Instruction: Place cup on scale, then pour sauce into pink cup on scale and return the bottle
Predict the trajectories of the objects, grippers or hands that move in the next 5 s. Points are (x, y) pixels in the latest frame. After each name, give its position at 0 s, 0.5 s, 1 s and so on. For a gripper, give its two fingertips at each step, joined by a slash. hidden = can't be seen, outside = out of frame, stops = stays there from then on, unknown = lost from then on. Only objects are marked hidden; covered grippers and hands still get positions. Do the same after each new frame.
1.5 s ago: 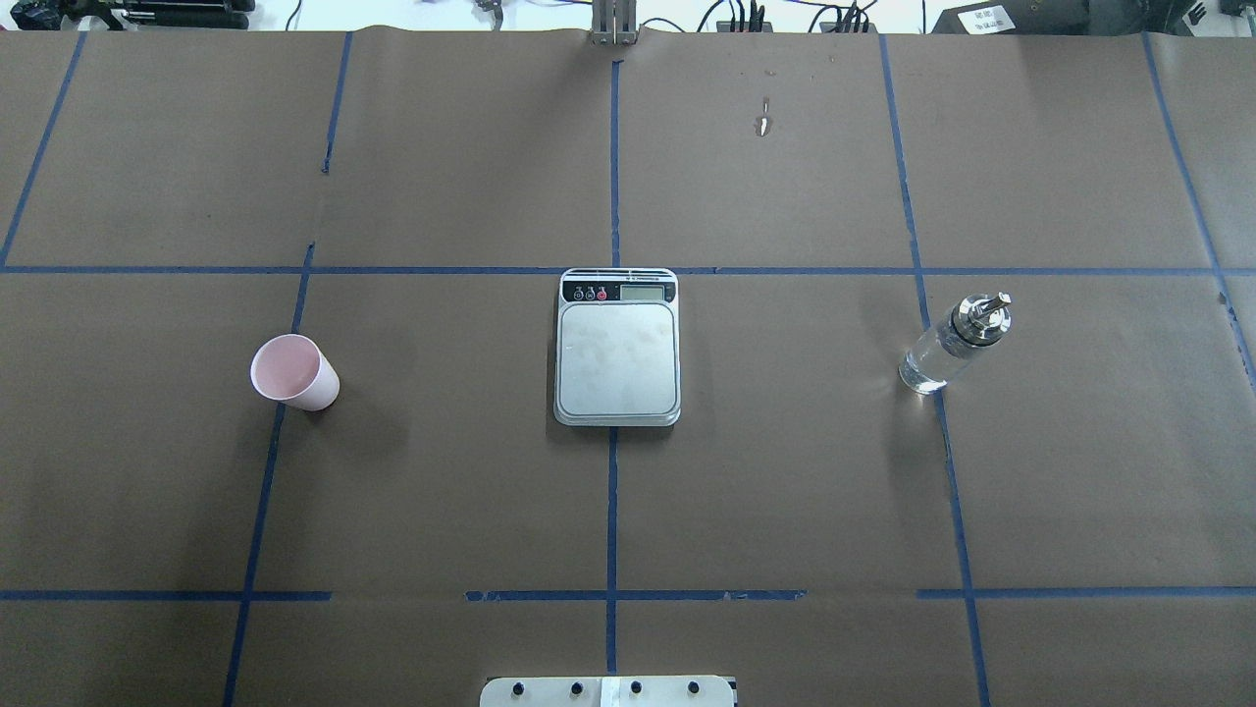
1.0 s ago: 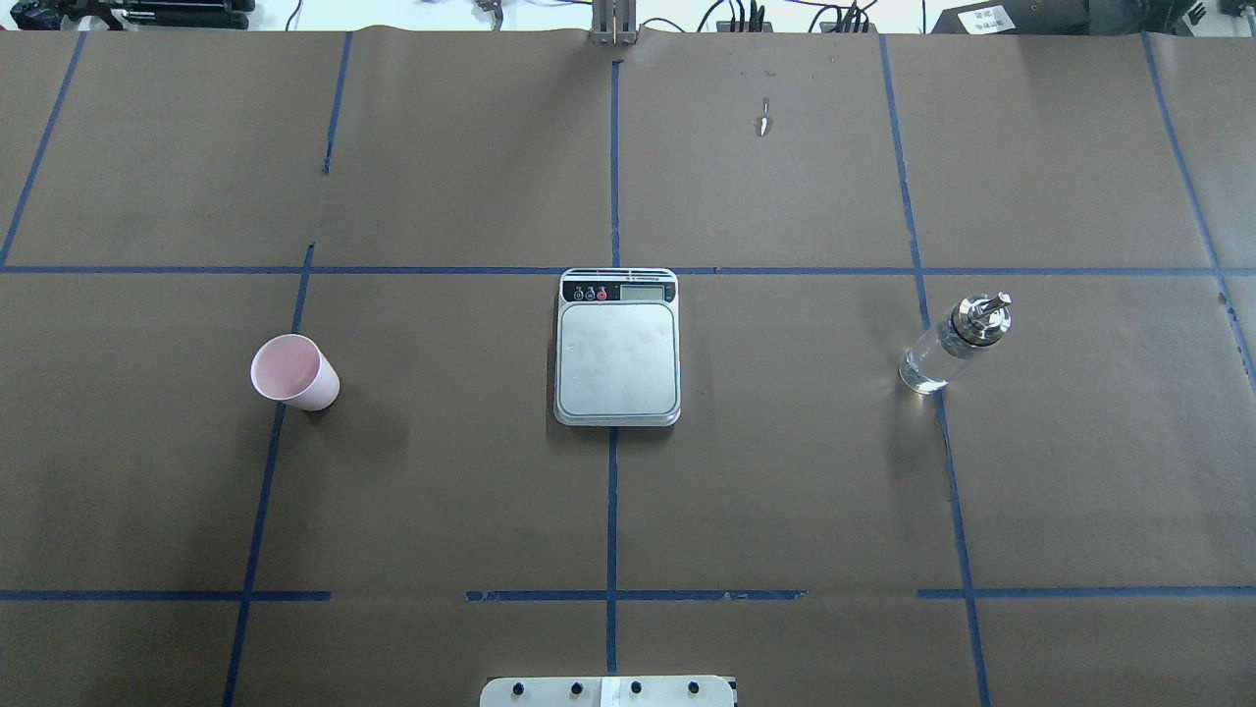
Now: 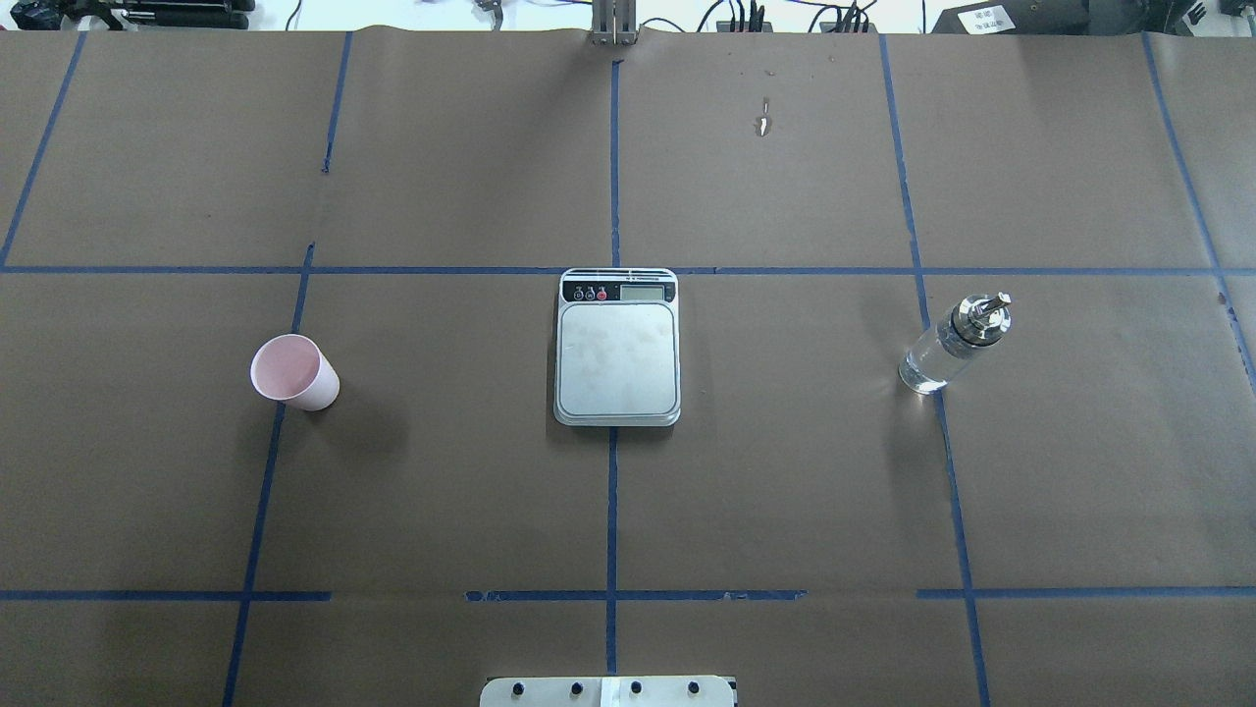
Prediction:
robot's left gripper: outside outside/(75, 255) (125, 301)/(208, 296) (174, 331)/(252, 324) (201, 345)/(277, 340) (214, 357)/(289, 354) (218, 364)/(292, 362) (226, 364)/(292, 363) (240, 365)/(291, 364) (260, 370)/(280, 369) (268, 372)/(270, 372)

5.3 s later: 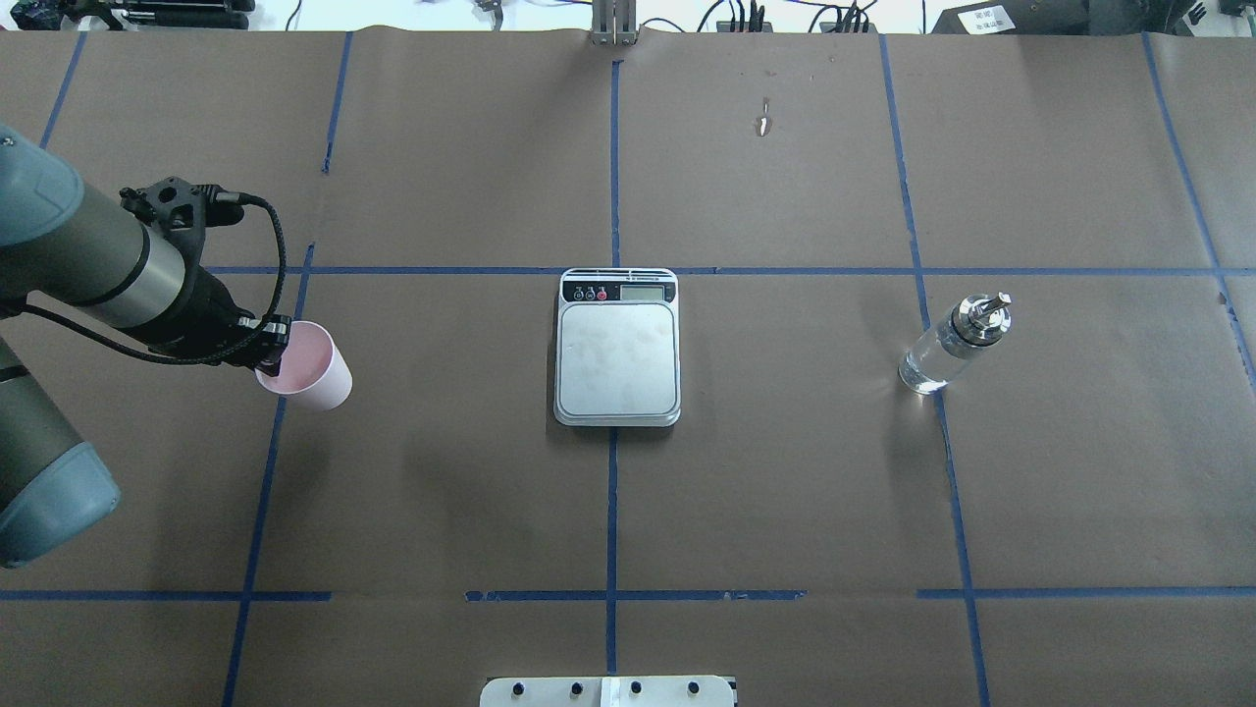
pink cup: (306, 365) (413, 338) (520, 312) (609, 296) (628, 318) (626, 332) stops
robot's left gripper: (276, 365)/(279, 365) (365, 308)/(368, 308) (500, 277)/(503, 277) (579, 310)/(582, 309) (595, 325)/(597, 325) (595, 338)/(598, 338) (594, 344)/(598, 342) (566, 343)/(620, 325) (508, 316)/(592, 296) (385, 301)/(480, 288) (208, 222)/(307, 237)

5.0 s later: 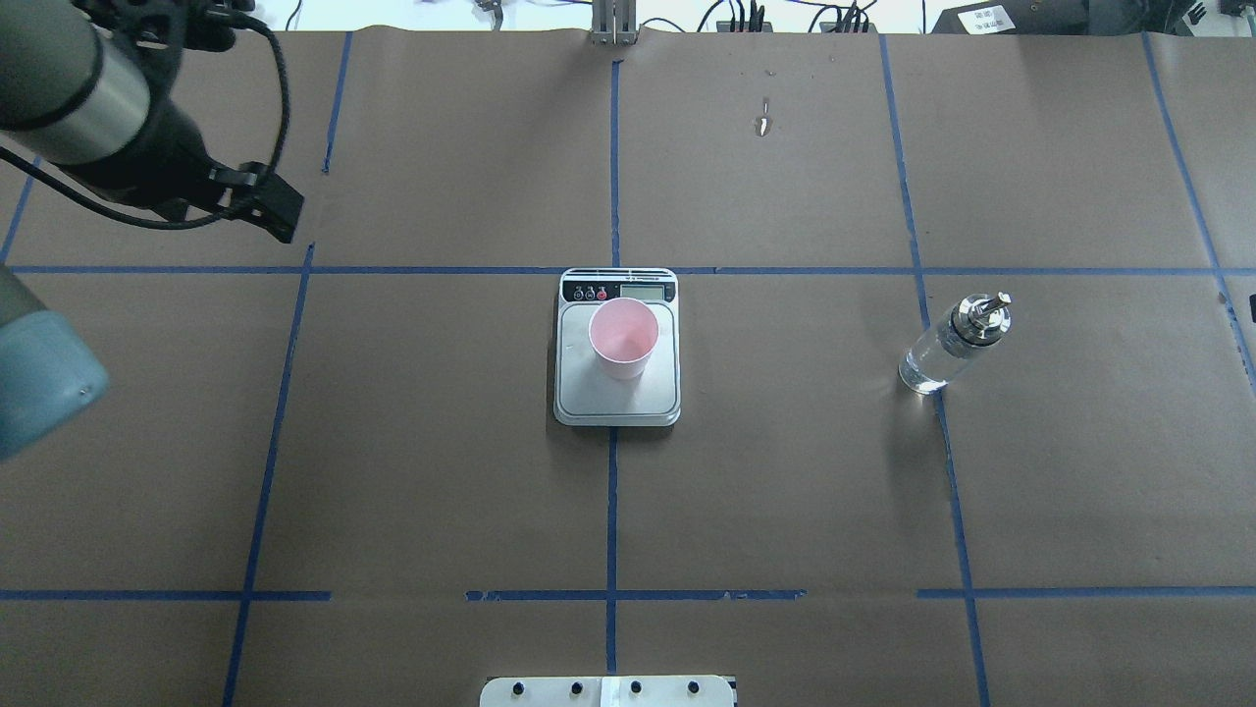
robot's left gripper: (203, 220)/(302, 236) outside/(82, 179) outside outside outside outside outside stops
robot's right gripper: outside (1159, 366)/(1250, 377) (1054, 389)/(1145, 393) (1009, 383)/(1099, 382) (973, 391)/(1056, 384) (950, 401)/(1030, 391) (934, 407)/(1010, 393) (924, 396)/(1001, 382) (913, 386)/(989, 374) (920, 367)/(996, 357) (910, 351)/(986, 343)

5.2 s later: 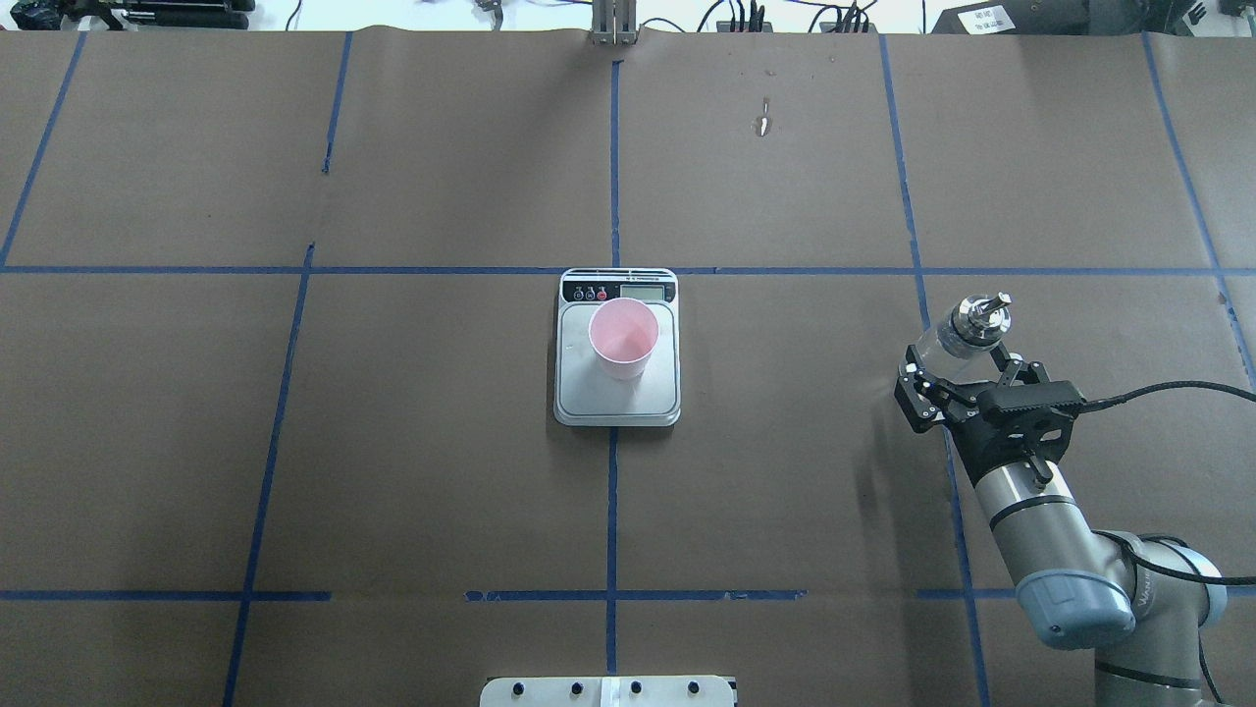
clear glass bottle with metal spout: (954, 346) (954, 346) (954, 346) (954, 346) (954, 341) (952, 319) (944, 296) (933, 273) (890, 247) (841, 236) (793, 266)
robot's right gripper: (912, 348)/(988, 340) (915, 344)/(991, 337) (908, 341)/(983, 334) (905, 336)/(977, 329) (915, 325)/(970, 320) (911, 309)/(964, 300) (901, 284)/(956, 269) (892, 265)/(948, 244) (860, 238)/(916, 208) (816, 230)/(869, 198) (758, 258)/(805, 229)

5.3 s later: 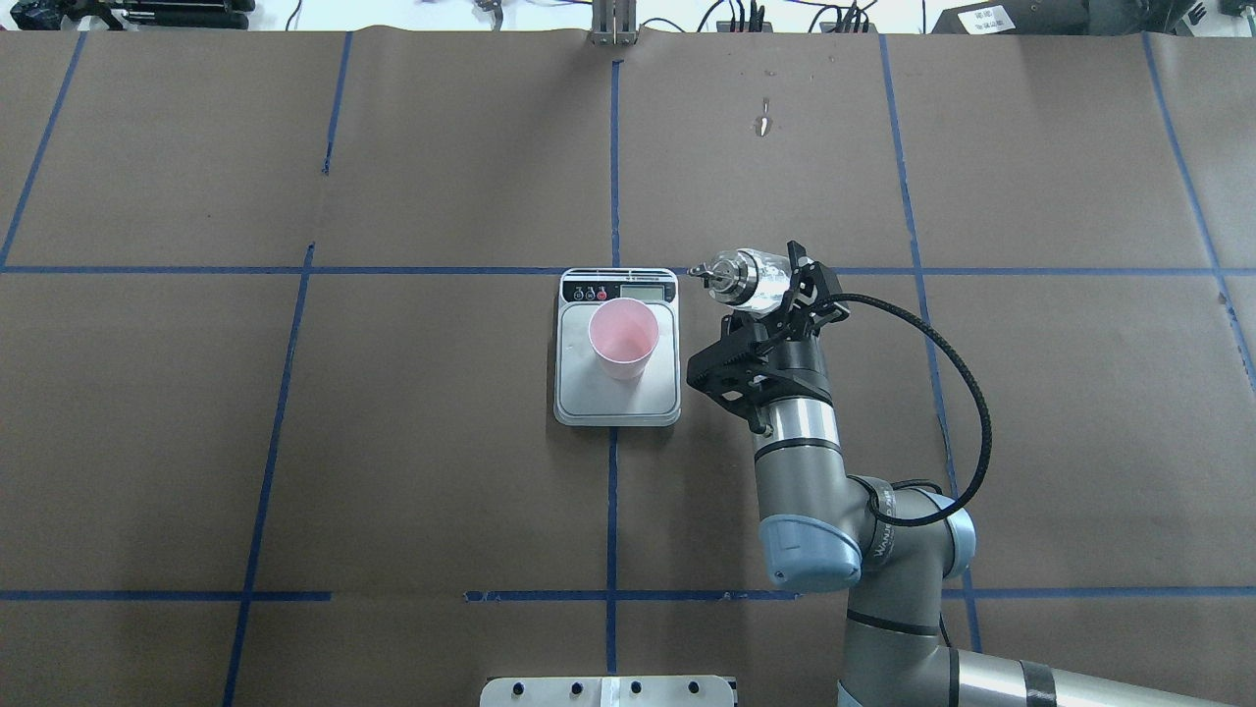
clear glass bottle with metal spout: (765, 285) (772, 283) (768, 271) (775, 268) stops
robot's right gripper: (750, 274)/(794, 246) (756, 273)/(793, 243) (753, 261)/(783, 230) (763, 255)/(786, 224) (776, 254)/(792, 226) stops

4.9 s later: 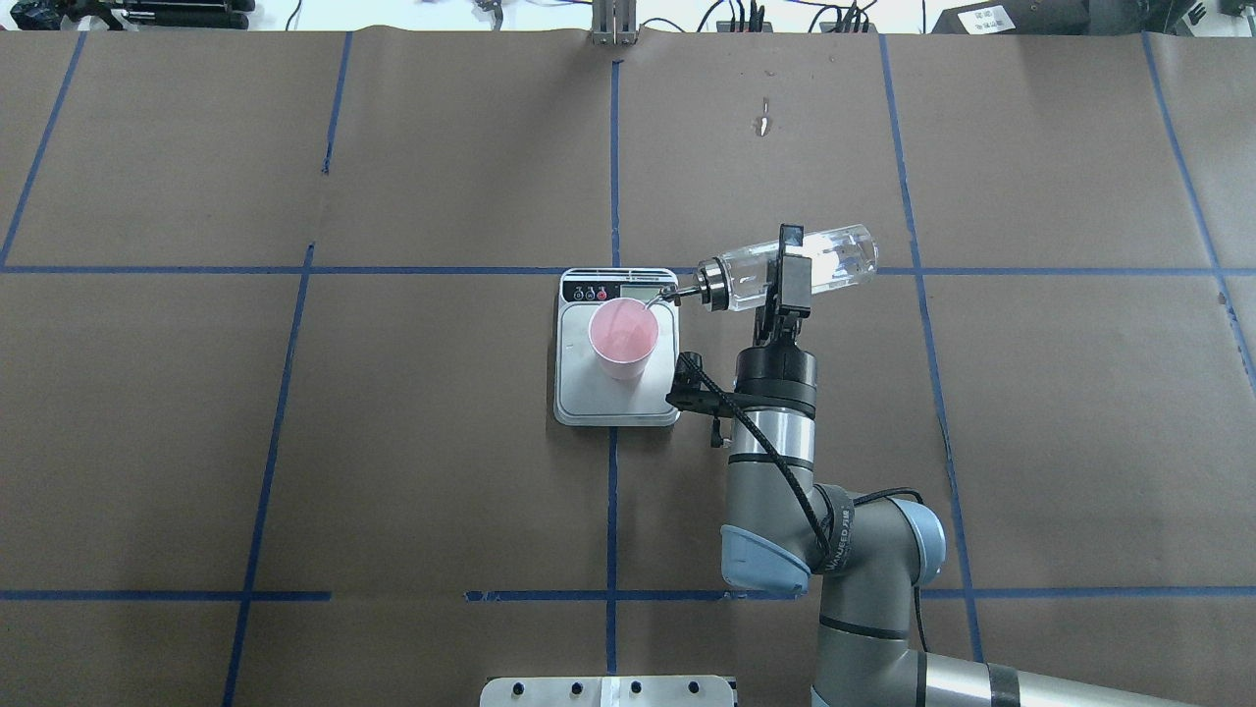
clear glass bottle with metal spout: (785, 267) (782, 270) (780, 272) (777, 275) (772, 278) (764, 281) (762, 286) (785, 291) (824, 292) (889, 288) (954, 285)
robot's right gripper: (779, 254)/(792, 227) (775, 258)/(788, 232) (772, 259)/(786, 232) (768, 260)/(786, 233) (763, 262)/(785, 236) (746, 262)/(782, 233) (737, 269)/(784, 242) (755, 275)/(809, 249) (788, 276)/(847, 258) (857, 266)/(916, 256) (913, 271)/(970, 266)

